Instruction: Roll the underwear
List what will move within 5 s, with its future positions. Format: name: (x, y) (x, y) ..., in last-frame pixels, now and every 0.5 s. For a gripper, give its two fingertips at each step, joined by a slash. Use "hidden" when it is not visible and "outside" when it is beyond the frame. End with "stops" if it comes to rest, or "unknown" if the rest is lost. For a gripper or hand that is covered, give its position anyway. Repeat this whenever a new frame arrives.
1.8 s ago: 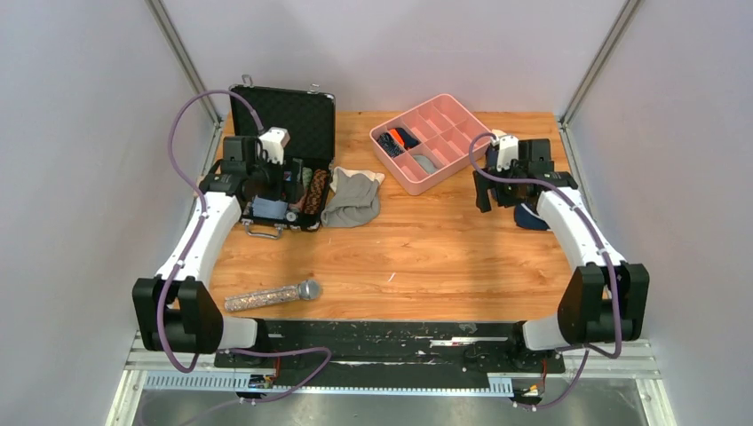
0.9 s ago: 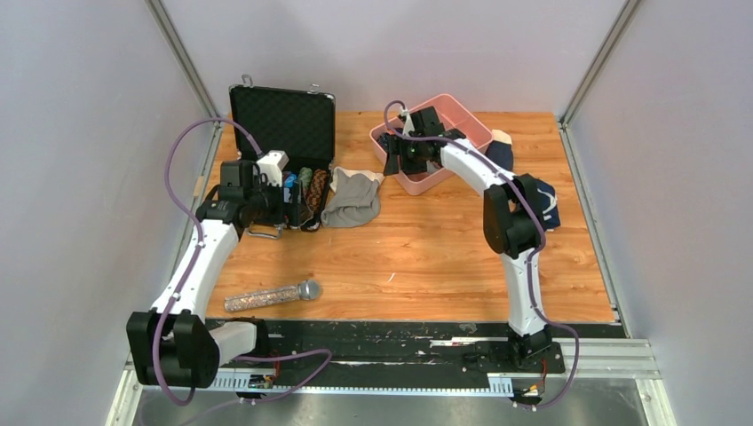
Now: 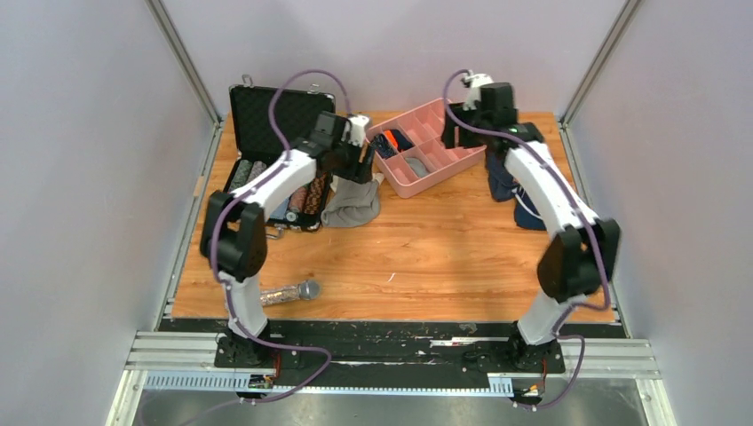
grey underwear with cream waistband: (353, 198) (353, 198) (354, 200) (375, 213) (374, 236) (359, 247) (358, 245) (359, 245) (368, 227) (387, 233) (406, 253)
robot's left gripper: (353, 172)/(372, 179) (371, 181)/(385, 187) (372, 182)/(372, 182) (381, 161)/(381, 161) (373, 192)/(373, 192) (340, 201)/(340, 201) (331, 202)/(331, 202) (332, 203)/(332, 203) (334, 199)/(334, 199) (341, 200)/(341, 200) (369, 219)/(371, 220)
robot's right gripper: (440, 139)/(462, 136) (469, 159)/(494, 154) (470, 163)/(494, 159) (447, 189)/(469, 175) (423, 224)/(431, 200) (407, 251)/(416, 237) (388, 236)/(400, 233) (388, 235)/(393, 234) (403, 209)/(404, 208) (435, 224)/(436, 223) (444, 241)/(444, 240)

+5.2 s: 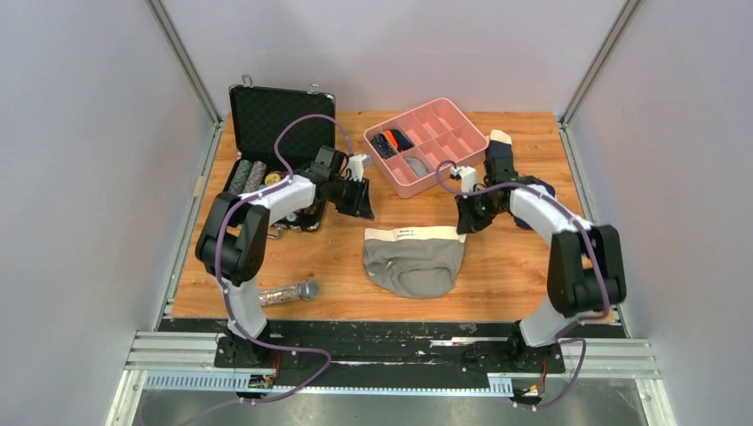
grey underwear with cream waistband: (414, 260) (416, 250) (418, 251) (418, 251) (416, 255) (414, 259) (415, 247) (415, 239) stops
robot's left gripper: (368, 216)/(373, 217) (359, 211)/(373, 212) (367, 225)/(374, 225) (369, 224)/(369, 224) (357, 189)/(357, 189) (355, 221)/(355, 221) (370, 207)/(370, 207) (370, 200)/(370, 200) (372, 199)/(372, 199) (370, 205)/(370, 205) (357, 201)/(374, 203)
robot's right gripper: (457, 231)/(458, 231) (458, 215)/(459, 215) (457, 221)/(458, 220) (459, 218)/(459, 218) (456, 199)/(456, 198) (462, 236)/(462, 235) (465, 223)/(465, 222) (462, 210)/(462, 209) (459, 204)/(462, 201) (417, 192)/(422, 183) (376, 225)/(378, 219)

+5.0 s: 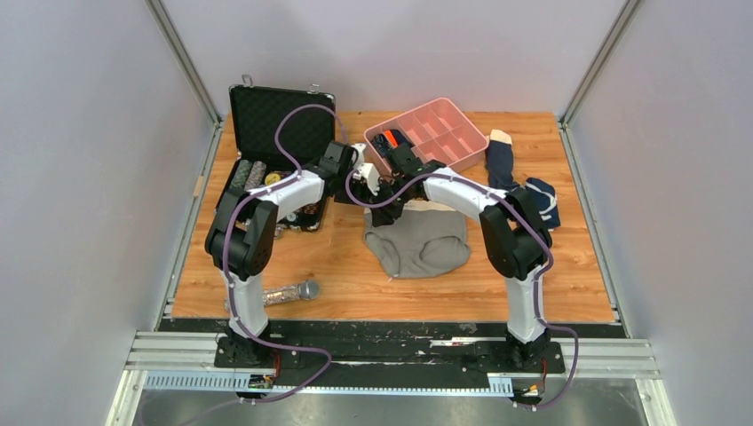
robot's right gripper: (375, 224)/(377, 218) (372, 228)/(374, 222) (367, 241)/(369, 235) (367, 242)/(369, 235) (366, 241)/(367, 230) (362, 240)/(362, 232) (364, 248)/(365, 239) (361, 247)/(362, 241) (357, 243)/(357, 243) (365, 237)/(365, 237) (375, 237)/(375, 236)

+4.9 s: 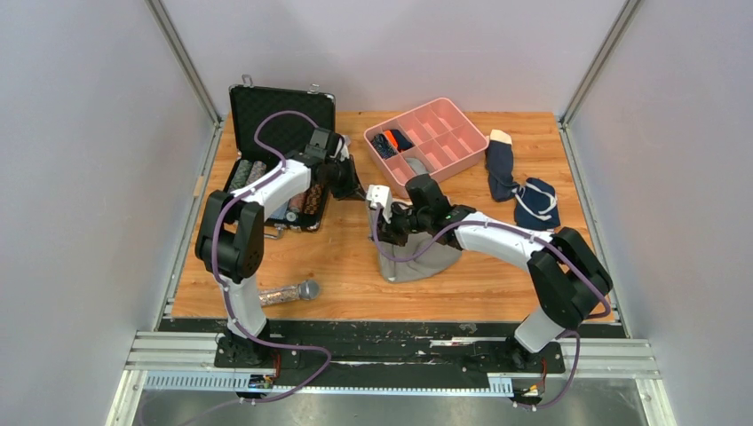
grey underwear with cream waistband: (418, 240) (424, 236) (430, 233) (436, 231) stops
robot's left gripper: (366, 197)/(366, 197) (400, 185)/(400, 185) (427, 186)/(427, 186) (436, 188)/(436, 188) (430, 188)/(430, 188) (429, 180)/(429, 180) (428, 186)/(428, 186) (439, 184)/(439, 184) (431, 185)/(431, 185) (426, 177)/(426, 177) (427, 186)/(427, 186)
robot's right gripper: (372, 238)/(372, 237) (400, 227)/(400, 227) (430, 229)/(431, 228) (447, 231)/(448, 230) (448, 229)/(448, 229) (446, 228)/(446, 227) (449, 230)/(449, 230) (456, 229)/(456, 228) (454, 223)/(454, 222) (447, 221)/(448, 221) (448, 227)/(448, 226)

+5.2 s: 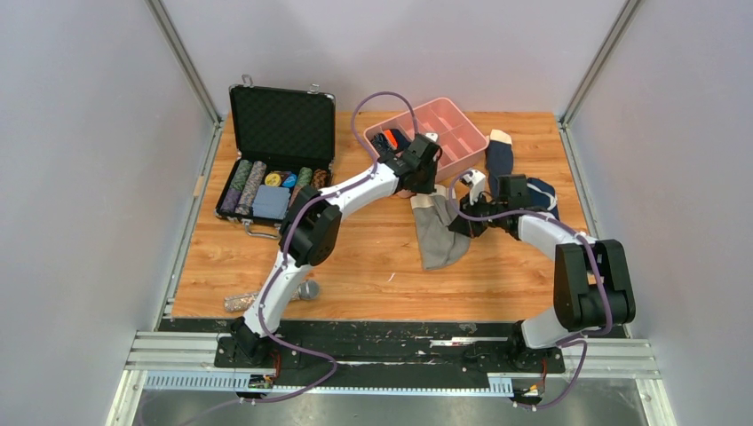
robot's left gripper: (430, 188)/(430, 188) (433, 180)/(446, 181) (412, 184)/(426, 186) (411, 216)/(414, 216) (425, 197)/(427, 197) (423, 204)/(423, 204) (422, 203)/(422, 203) (421, 199)/(428, 201) (399, 189)/(408, 191) stops
robot's right gripper: (449, 227)/(449, 227) (457, 231)/(465, 227) (445, 219)/(456, 211) (441, 220)/(452, 211) (440, 223)/(448, 217) (450, 218)/(451, 217) (459, 219)/(471, 215) (448, 190)/(466, 188) (447, 191)/(455, 190) (453, 191)/(455, 191) (444, 190)/(445, 190)

